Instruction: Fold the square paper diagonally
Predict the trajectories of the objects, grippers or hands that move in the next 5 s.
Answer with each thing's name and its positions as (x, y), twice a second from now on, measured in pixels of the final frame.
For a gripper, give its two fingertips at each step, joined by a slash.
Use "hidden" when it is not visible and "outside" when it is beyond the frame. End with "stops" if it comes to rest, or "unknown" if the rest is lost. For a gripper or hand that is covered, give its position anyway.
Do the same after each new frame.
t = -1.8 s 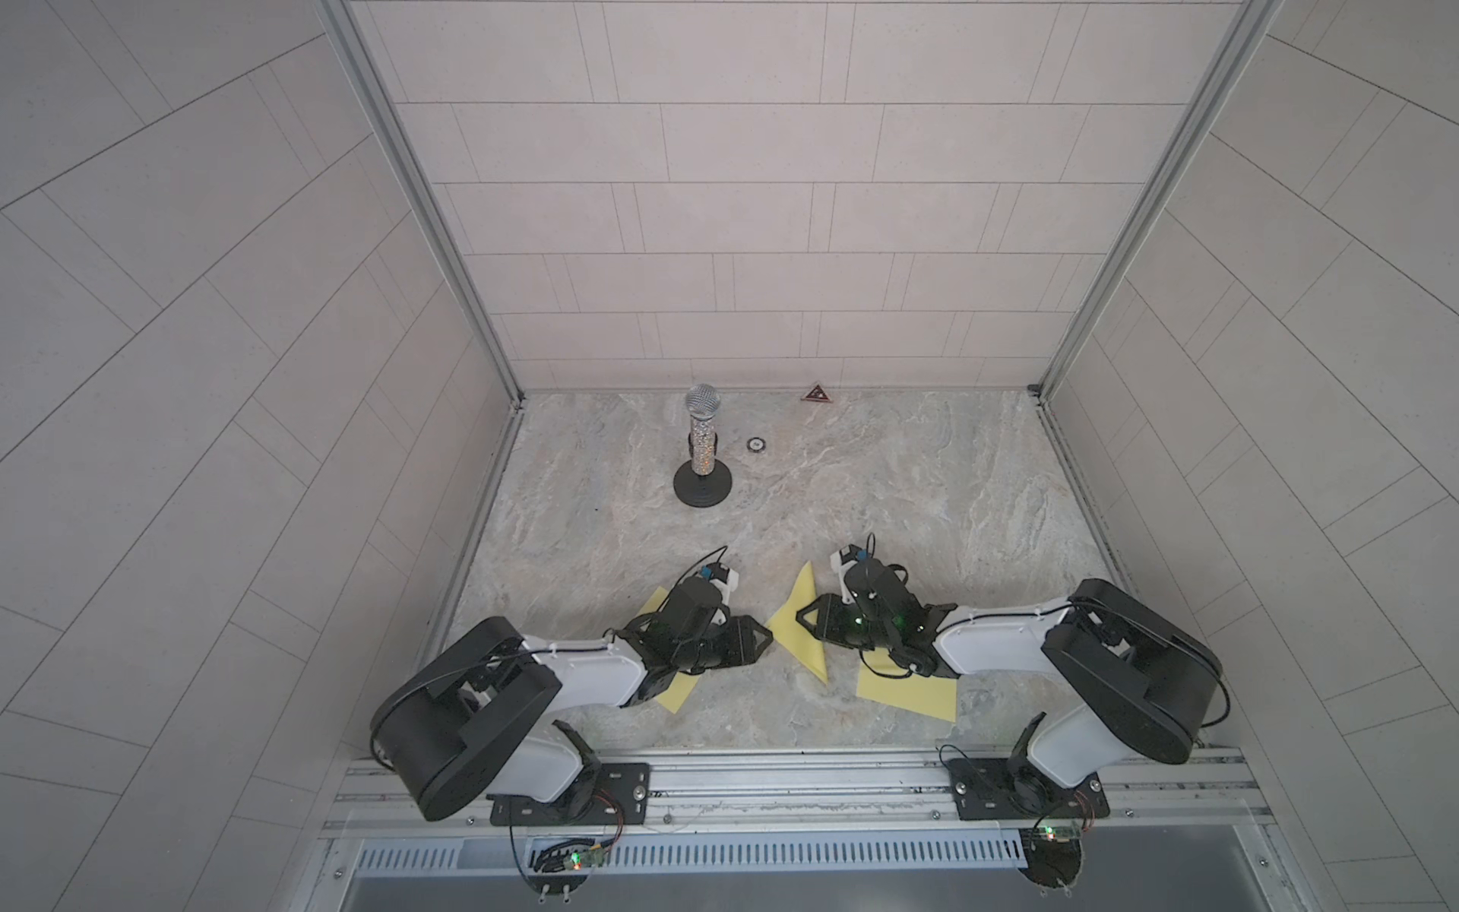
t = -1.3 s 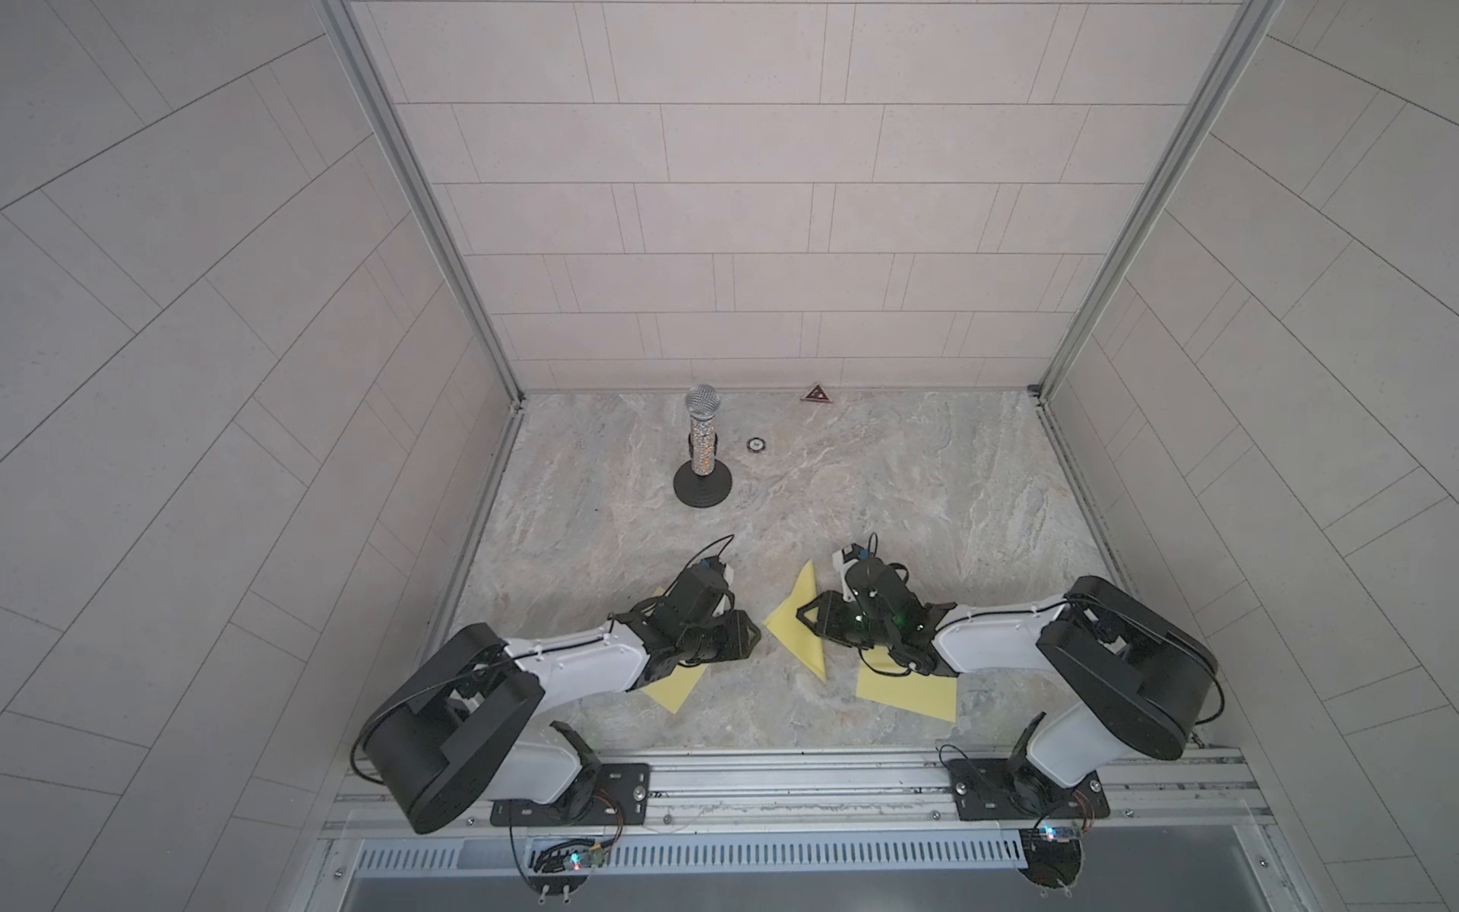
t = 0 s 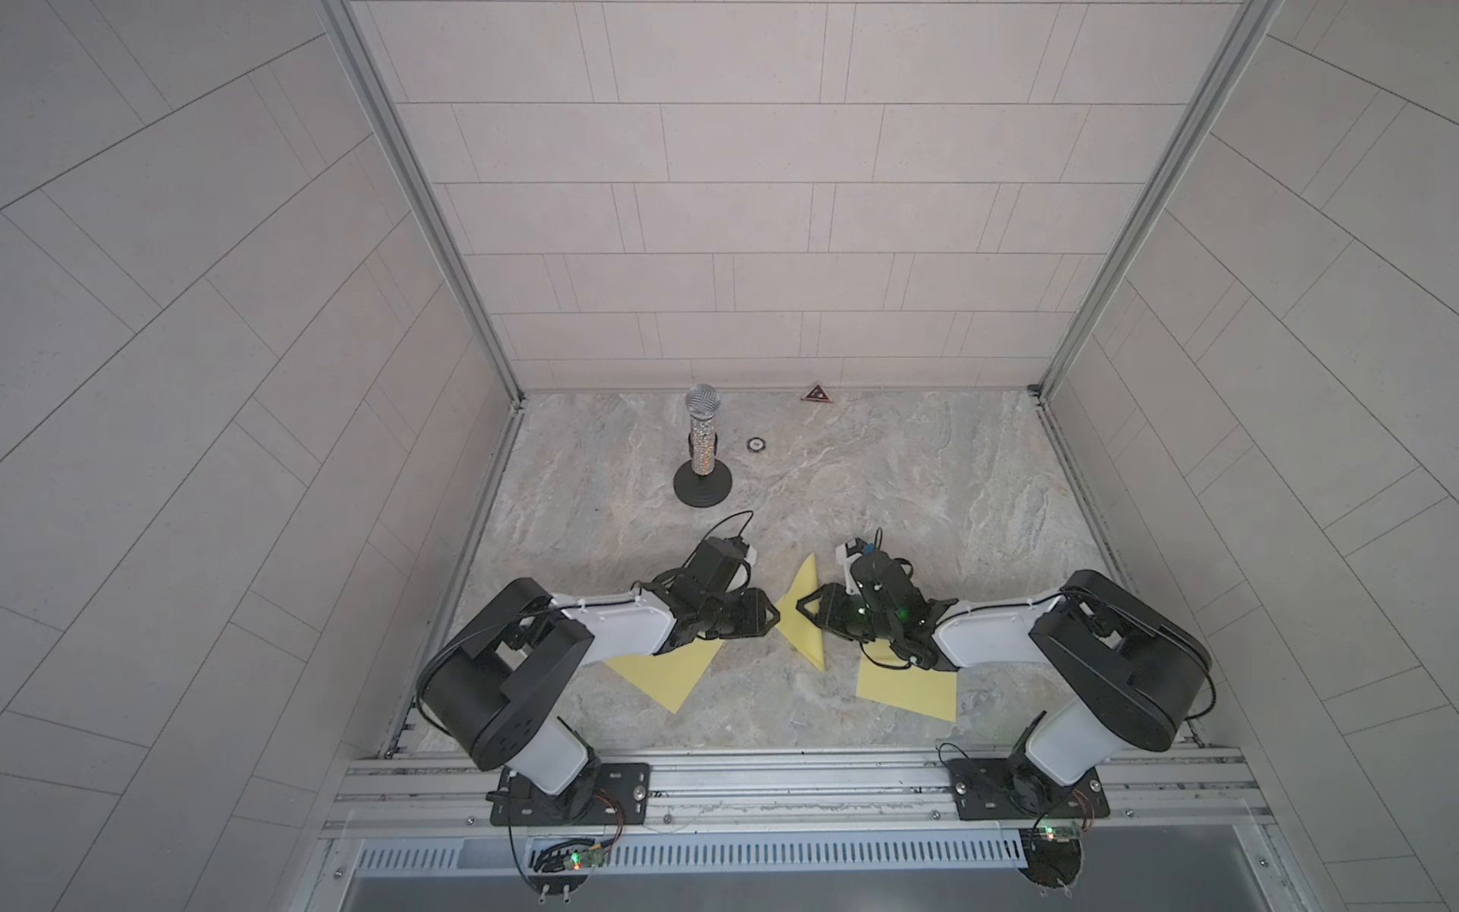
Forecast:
yellow square paper: (800, 611) (800, 611) (808, 614) (769, 619) (725, 622) stops
left gripper: (780, 613)/(780, 618) (782, 609)/(782, 616) (777, 601)/(777, 607) (780, 600)/(778, 610) (771, 605)/(769, 619) (730, 614)/(728, 629) (690, 625)/(686, 636) (700, 623)/(695, 634) stops
right gripper: (796, 602)/(796, 606) (793, 597)/(793, 604) (819, 602)/(821, 611) (837, 606)/(839, 614) (849, 614)/(851, 622) (828, 622)/(830, 630) (766, 622)/(768, 628) (753, 629)/(756, 636) (741, 636)/(743, 643) (719, 607)/(722, 614) (723, 605)/(725, 612)

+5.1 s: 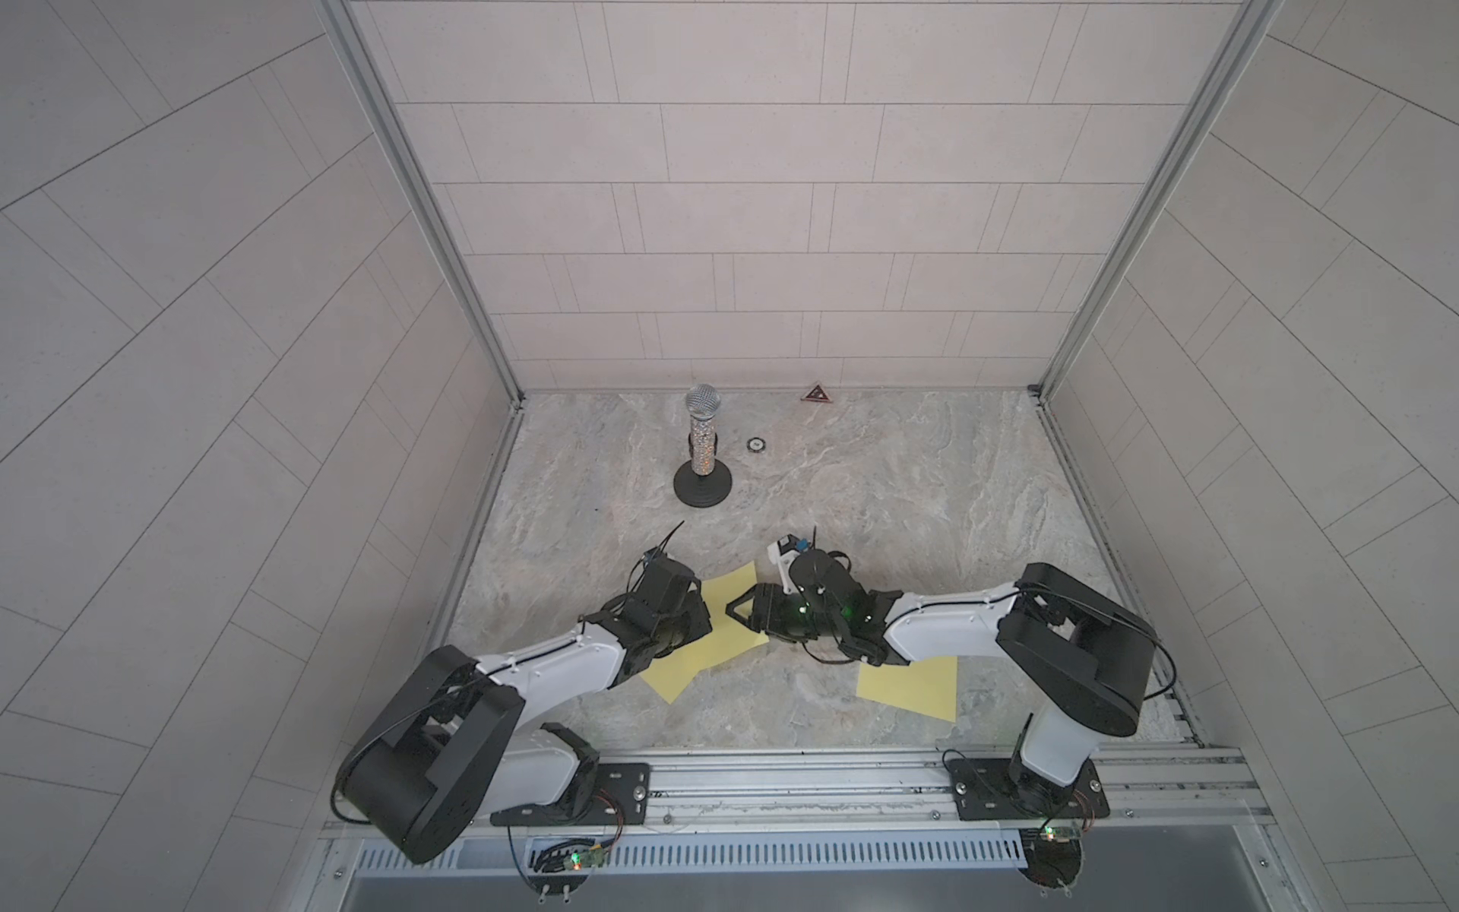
yellow square paper: (718, 616) (720, 625) (718, 623) (716, 622) (714, 620) (711, 623) (708, 625) (704, 625) (706, 624) (724, 608) (781, 622)
left gripper: (709, 625)/(704, 634) (707, 627)/(702, 636) (706, 628)/(701, 637) (705, 629)/(701, 638) (704, 629)/(700, 638) (701, 629)/(696, 638) (697, 630)/(693, 639) (694, 633)/(690, 642) (688, 635)/(684, 644) (675, 616)/(671, 627) (704, 598)/(700, 612)
right gripper: (725, 606)/(727, 613) (732, 634)/(734, 641) (732, 633)/(734, 640) (732, 632)/(734, 639) (732, 632)/(734, 638) (733, 637)/(735, 643) (735, 642)/(738, 648) (741, 648)/(743, 652) (742, 640)/(744, 645) (749, 605)/(750, 609) (822, 601)/(823, 608)

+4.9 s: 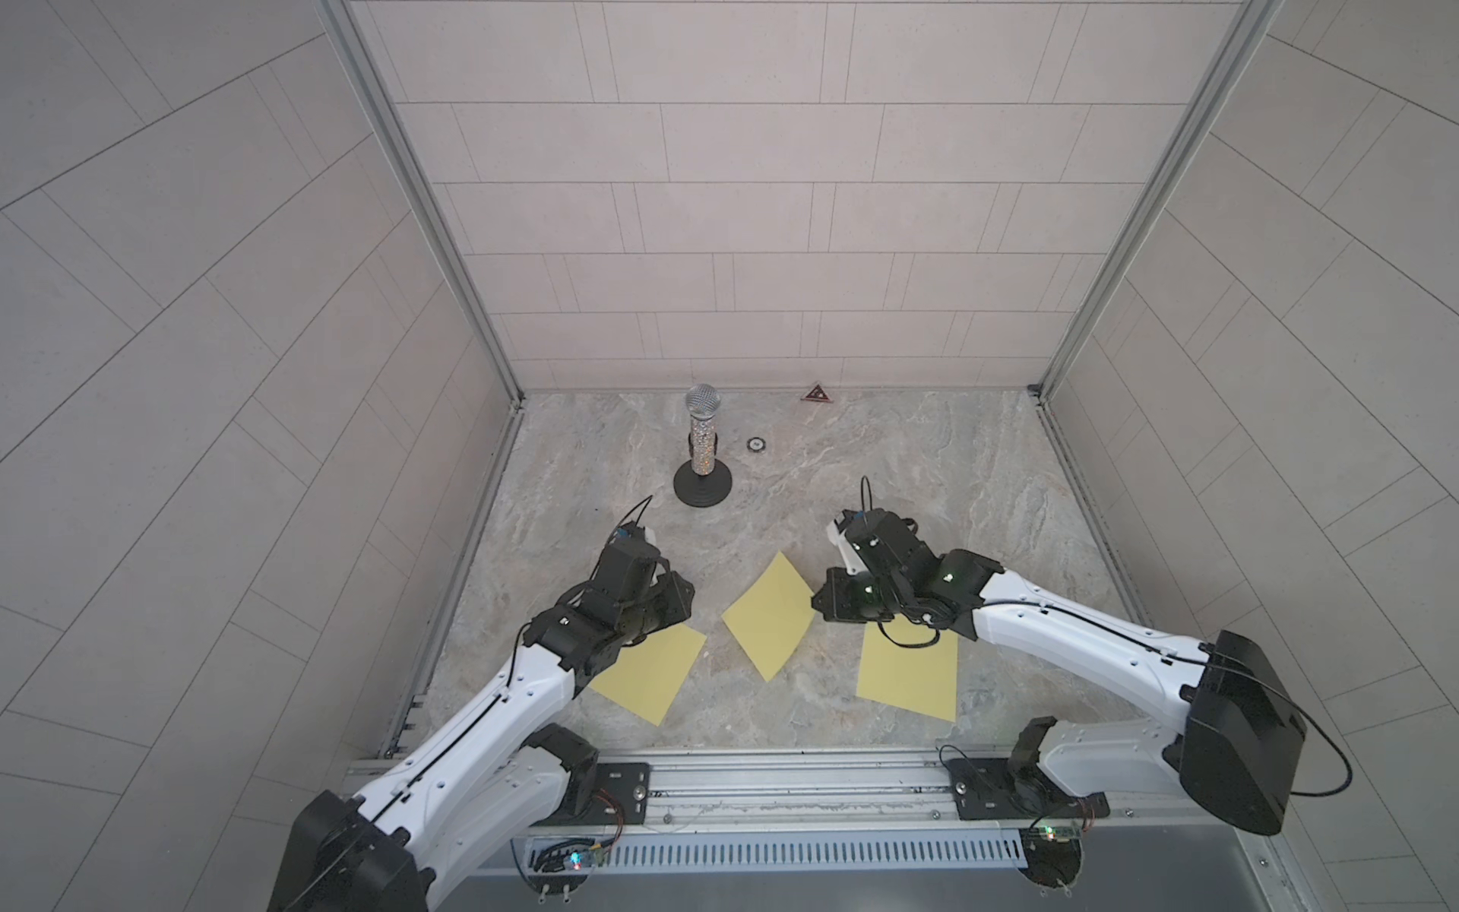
yellow square paper: (770, 616) (825, 648) (832, 634) (833, 634) (834, 634) (833, 634) (825, 634) (821, 632) (819, 627) stops
left gripper: (693, 593)/(689, 609) (745, 618)/(745, 627) (773, 620)/(773, 627) (775, 625)/(775, 632) (777, 630)/(777, 637) (778, 631)/(778, 638) (781, 630)/(781, 637) stops
right gripper: (812, 597)/(812, 604) (864, 618)/(866, 625) (869, 613)/(871, 620) (869, 615)/(871, 620) (869, 616)/(871, 620) (860, 617)/(863, 621) (820, 621)/(822, 628) (793, 632)/(795, 638) (783, 629)/(785, 634) stops

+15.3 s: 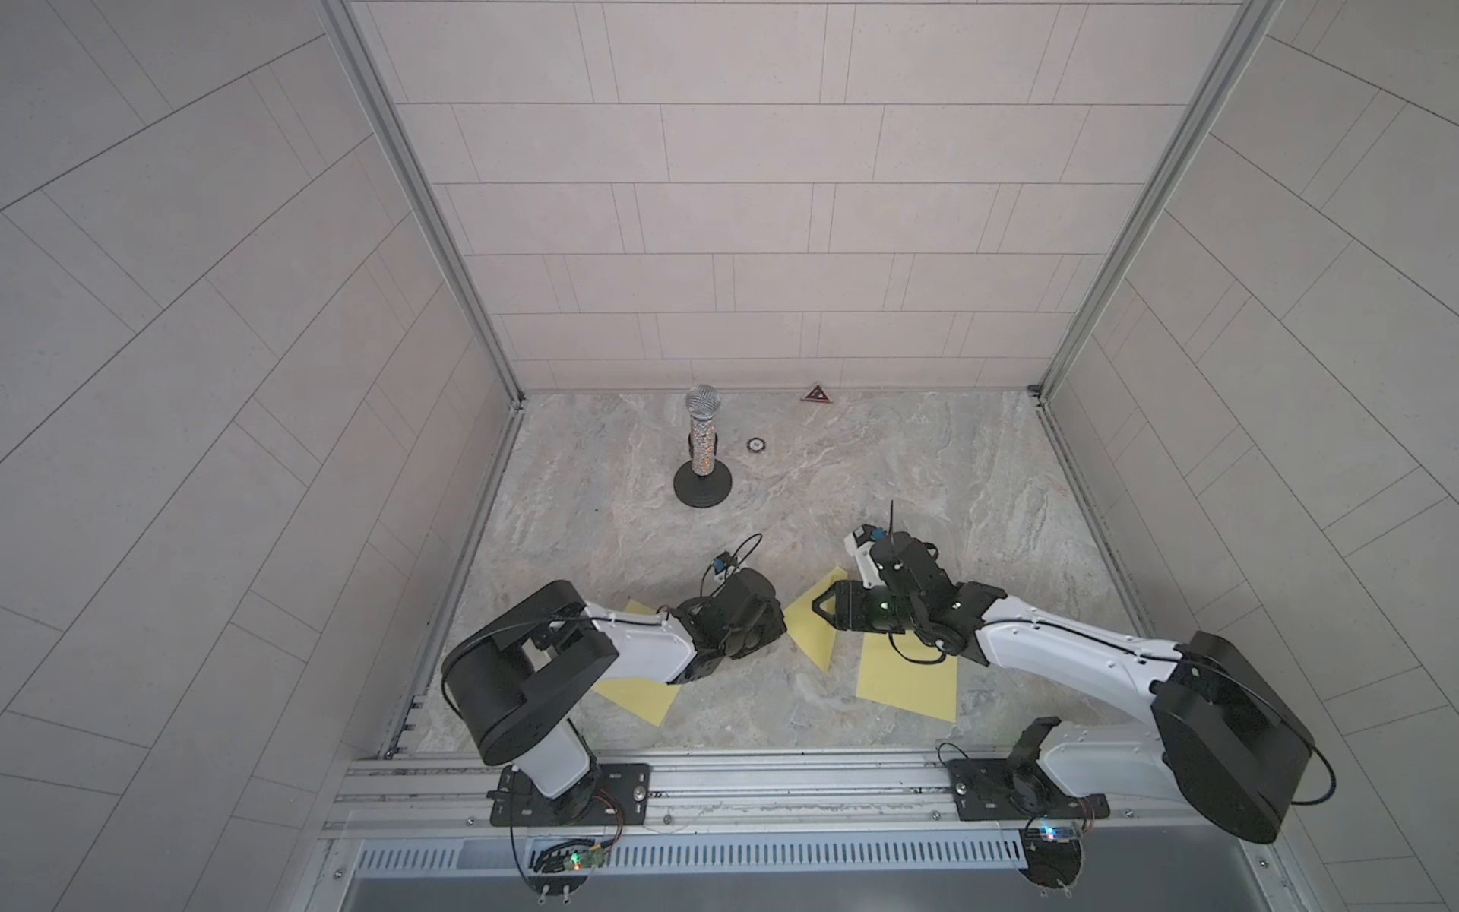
right gripper: (812, 602)/(812, 606) (843, 608)/(844, 614) (866, 613)/(869, 620) (878, 617)/(880, 624) (886, 621)/(888, 627) (890, 622)/(890, 627) (889, 620)/(890, 627) (888, 616)/(889, 623) (890, 613)/(892, 619) (864, 612)/(866, 617) (818, 611)/(821, 616)

